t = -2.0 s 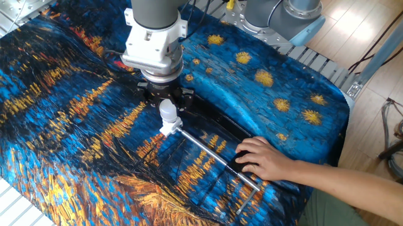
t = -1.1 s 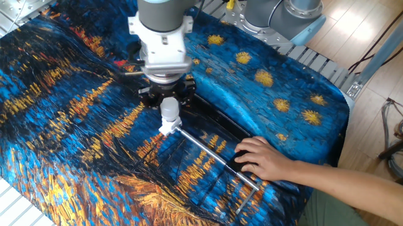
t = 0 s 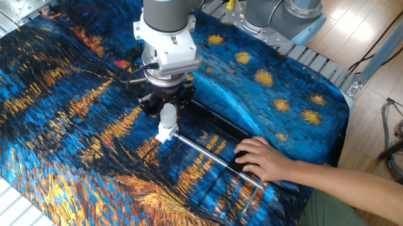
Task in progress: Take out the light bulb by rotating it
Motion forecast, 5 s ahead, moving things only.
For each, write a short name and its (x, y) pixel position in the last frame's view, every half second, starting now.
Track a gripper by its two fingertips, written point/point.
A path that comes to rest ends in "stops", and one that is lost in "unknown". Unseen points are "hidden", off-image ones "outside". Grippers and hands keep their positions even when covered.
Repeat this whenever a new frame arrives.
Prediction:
white light bulb: (168, 116) (167, 117) (164, 119) (163, 120) (163, 120) (158, 124) (161, 120) (166, 114) (167, 111) stops
gripper: (163, 118)/(158, 119) (163, 119)/(151, 124) (163, 114)/(142, 124) (166, 113)/(141, 126) (167, 112)/(141, 126) (168, 110)/(141, 126) (169, 107)/(140, 120) (177, 104)/(146, 106) (181, 107)/(156, 102) (180, 111)/(158, 102) (179, 111)/(160, 103)

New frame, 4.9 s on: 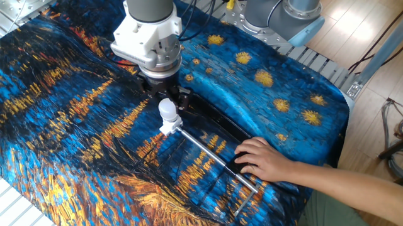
gripper: (179, 111)/(159, 103) (178, 111)/(161, 103) (177, 111)/(162, 104) (175, 110)/(165, 105) (173, 111)/(165, 108) (172, 114)/(163, 112) (170, 112)/(162, 112) (168, 110)/(160, 111) (166, 108)/(158, 110) stops

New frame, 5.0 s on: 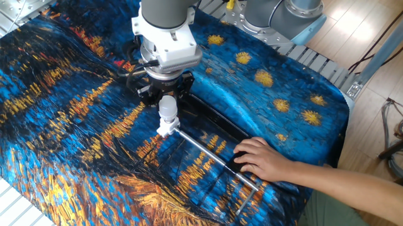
white light bulb: (167, 109) (163, 115) (164, 114) (164, 115) (164, 115) stops
gripper: (164, 106)/(158, 108) (173, 104)/(149, 113) (175, 99)/(148, 108) (185, 101)/(158, 104) (188, 106)/(163, 105) (183, 109)/(161, 105) (180, 108)/(159, 102) (182, 105)/(161, 98) stops

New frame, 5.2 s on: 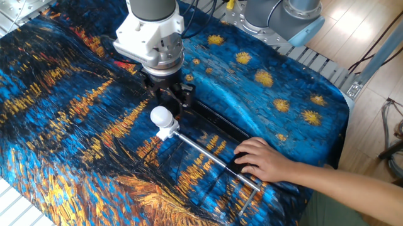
white light bulb: (162, 117) (162, 117) (162, 117) (162, 117) (161, 117) (161, 117) (163, 115) (162, 109) (155, 102) (145, 100) (144, 107)
gripper: (183, 109)/(160, 99) (182, 109)/(161, 100) (180, 112)/(158, 102) (176, 119)/(153, 109) (171, 124)/(149, 115) (169, 121)/(153, 115) (167, 116)/(158, 112) (167, 109)/(159, 105) (157, 102)/(147, 98) (152, 102)/(136, 96) (156, 103)/(133, 97)

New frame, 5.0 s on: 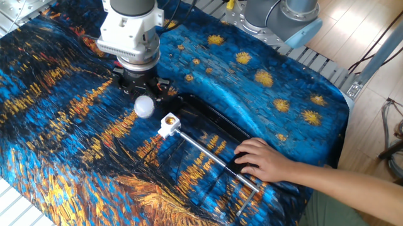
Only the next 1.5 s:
white light bulb: (144, 107) (139, 133) stops

